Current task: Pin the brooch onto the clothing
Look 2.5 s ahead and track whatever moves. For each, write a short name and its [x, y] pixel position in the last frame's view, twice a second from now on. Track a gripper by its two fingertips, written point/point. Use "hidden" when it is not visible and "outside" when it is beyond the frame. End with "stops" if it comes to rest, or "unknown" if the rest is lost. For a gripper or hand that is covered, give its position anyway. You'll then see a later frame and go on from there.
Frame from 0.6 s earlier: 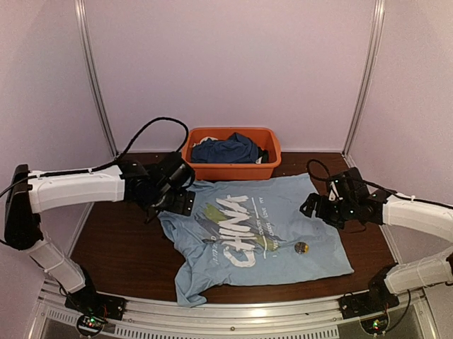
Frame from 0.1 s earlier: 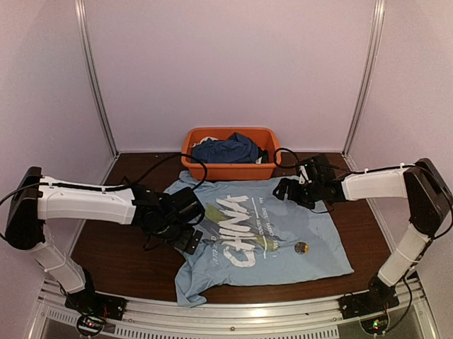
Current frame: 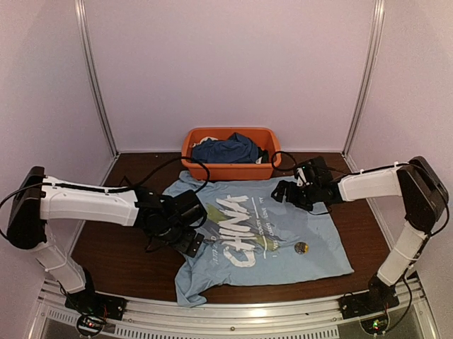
robot's left gripper: [169, 233]/[196, 247] [167, 249]/[193, 263] [166, 251]/[192, 264] [164, 254]/[190, 265] [149, 256]/[176, 267] [139, 192]/[169, 200]
robot's right gripper: [272, 195]/[293, 202] [269, 197]/[290, 205] [273, 198]/[293, 206] [274, 197]/[294, 206] [274, 194]/[294, 203] [294, 166]/[315, 170]

